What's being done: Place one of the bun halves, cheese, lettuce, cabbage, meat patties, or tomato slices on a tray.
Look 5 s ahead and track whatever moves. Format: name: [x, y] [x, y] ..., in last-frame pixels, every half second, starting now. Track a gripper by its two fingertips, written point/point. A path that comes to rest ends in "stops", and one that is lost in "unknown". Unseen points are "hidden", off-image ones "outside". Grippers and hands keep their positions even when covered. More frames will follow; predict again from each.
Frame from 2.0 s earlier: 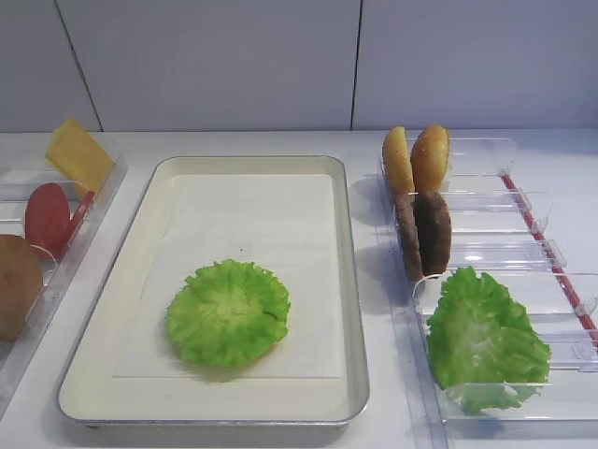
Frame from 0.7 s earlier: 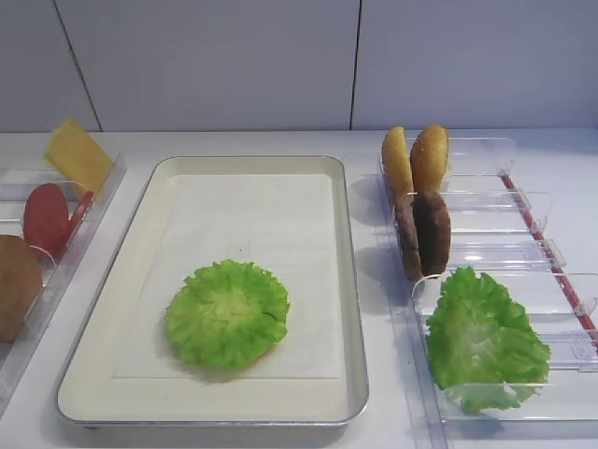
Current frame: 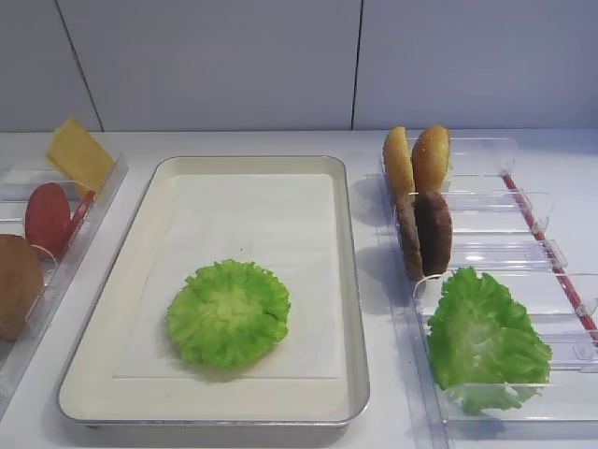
red tomato slice: [76, 222] [76, 222] [76, 222] [76, 222] [76, 222] [76, 222] [76, 222] [76, 222] [69, 221] [55, 209] [56, 169]
robot's left gripper: outside outside [36, 162]/[81, 176] [66, 194]/[107, 205] [69, 202]/[97, 210] [72, 203]/[96, 210] [67, 218]/[86, 224] [81, 213]/[99, 221] [75, 214]/[80, 216] [55, 182]/[62, 185] [50, 151]/[58, 153]

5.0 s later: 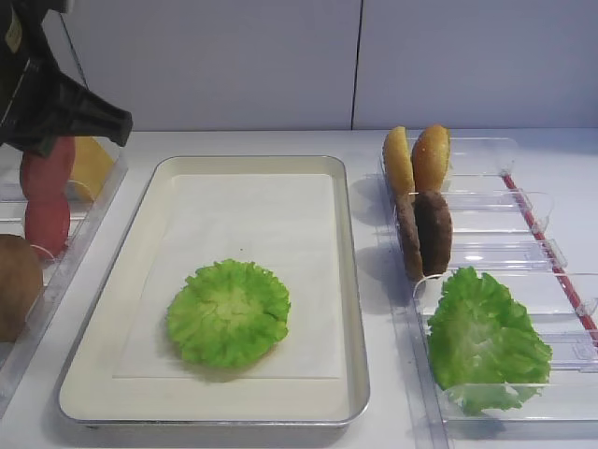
red tomato slice: [48, 164] [153, 226] [213, 251] [228, 276] [227, 294] [224, 298] [221, 304] stops
robot's left gripper: [45, 148]/[52, 149] [141, 212]/[147, 211] [190, 236]/[194, 234] [205, 265]/[209, 263] [203, 289]/[207, 286] [198, 290]/[203, 287] [181, 289]/[224, 268] [126, 253]/[178, 250] [22, 168]/[85, 182] outside/[24, 131] outside

